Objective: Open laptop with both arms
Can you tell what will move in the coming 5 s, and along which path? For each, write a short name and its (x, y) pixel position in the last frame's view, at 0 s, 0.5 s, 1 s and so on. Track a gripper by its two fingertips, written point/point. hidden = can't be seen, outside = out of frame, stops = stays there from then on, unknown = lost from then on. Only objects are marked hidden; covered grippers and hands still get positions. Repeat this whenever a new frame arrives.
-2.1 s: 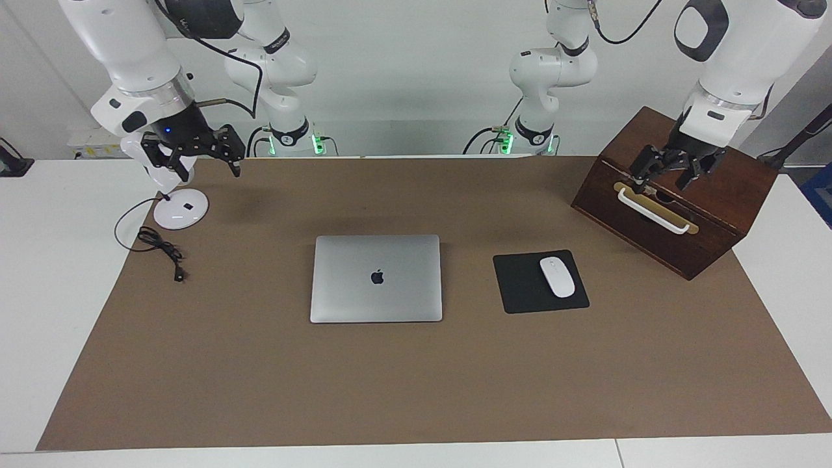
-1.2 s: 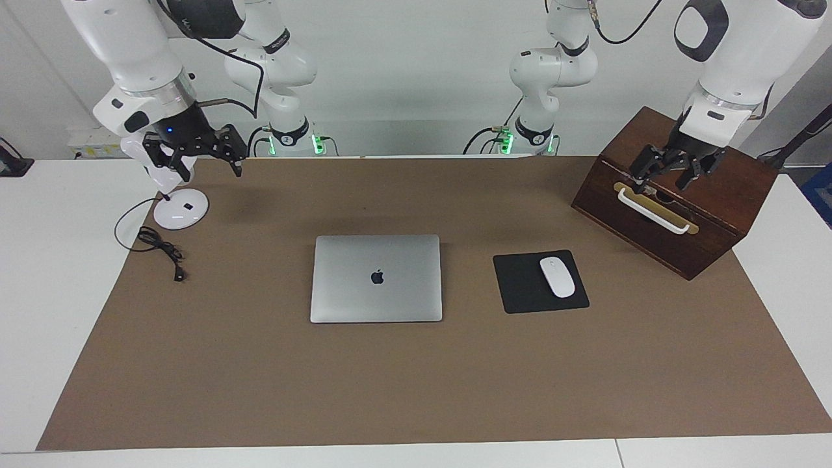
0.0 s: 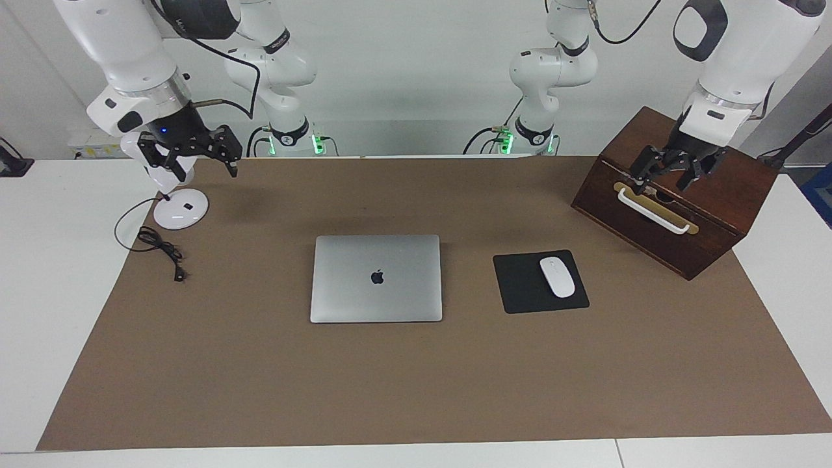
robot's left gripper: (640, 191)/(680, 187) (649, 198)/(671, 195) (659, 202)/(660, 202) (633, 222)/(633, 222) (568, 226)/(568, 226) (521, 228)/(521, 228) (490, 226)/(490, 226) (469, 230)/(469, 230) (454, 230)/(454, 230) (447, 231)/(448, 231) (444, 234)/(444, 234)
robot's right gripper: (185, 178)/(233, 174) (183, 178)/(231, 174) (190, 179)/(238, 174) (205, 183)/(252, 176) (231, 185)/(276, 175) (247, 183)/(290, 172) (259, 186)/(302, 173) (283, 197)/(322, 180) (307, 200)/(342, 182) (320, 210)/(350, 192) (332, 215)/(359, 198)

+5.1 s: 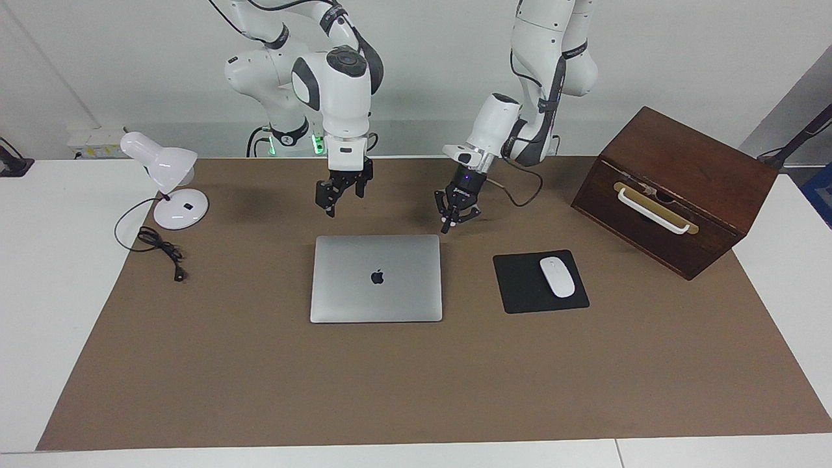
robot's left gripper: (442, 235)/(443, 235) (436, 244)/(436, 245) (435, 248)/(435, 249) (434, 250)/(434, 250) stops
robot's right gripper: (332, 215)/(359, 198) (333, 219)/(358, 201) (339, 216)/(363, 199) (341, 223)/(365, 206) (342, 227)/(364, 210) (346, 232)/(367, 215) (351, 237)/(372, 220) (353, 239)/(373, 221) (354, 244)/(374, 227) (355, 250)/(375, 232) (354, 255)/(373, 238)

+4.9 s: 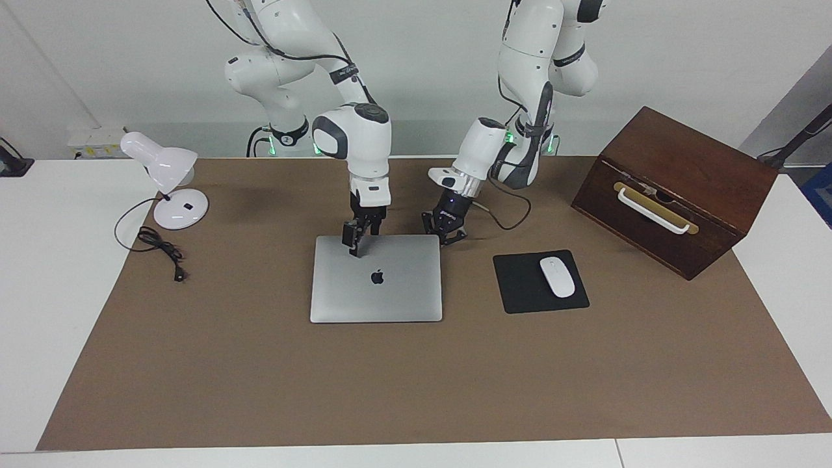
robot's right gripper: (355, 255)/(374, 237) (349, 262)/(368, 244) (345, 269)/(365, 251) (342, 270)/(365, 252) (333, 272)/(357, 252) (307, 290)/(337, 267) (298, 294)/(332, 271) (290, 306)/(326, 283) (293, 300)/(329, 276) (282, 269)/(320, 245) (258, 230)/(301, 212)

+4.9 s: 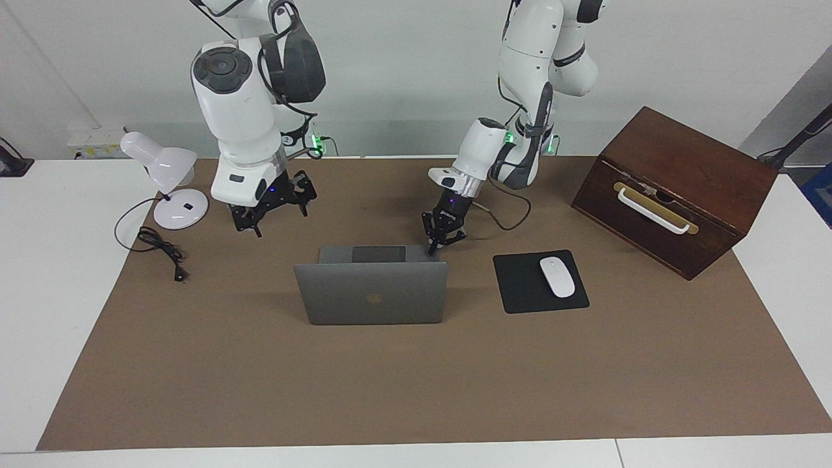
robot's left gripper: (431, 255)/(431, 255) (431, 255)/(431, 255) (431, 255)/(431, 255) (431, 255)/(431, 255) (431, 256)/(432, 256) (434, 250)/(435, 250) (454, 224)/(454, 224) (497, 205)/(509, 208) (532, 183)/(574, 187) (593, 184)/(634, 182) (633, 164)/(674, 158)
robot's right gripper: (260, 234)/(302, 215) (248, 211)/(292, 198) (232, 200)/(277, 189) (219, 201)/(264, 191) (215, 199)/(260, 194) stops

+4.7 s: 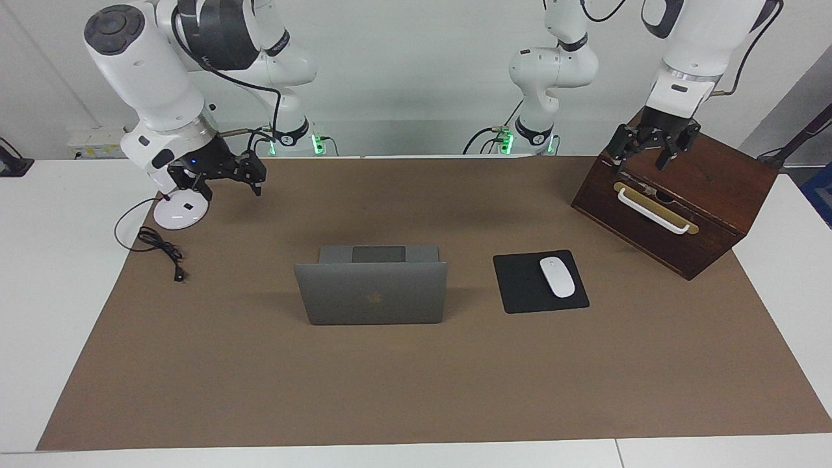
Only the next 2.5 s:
robot's left gripper: (616, 174)/(656, 169) (633, 168)/(674, 162) (635, 172)/(675, 165) (642, 174)/(681, 166) stops

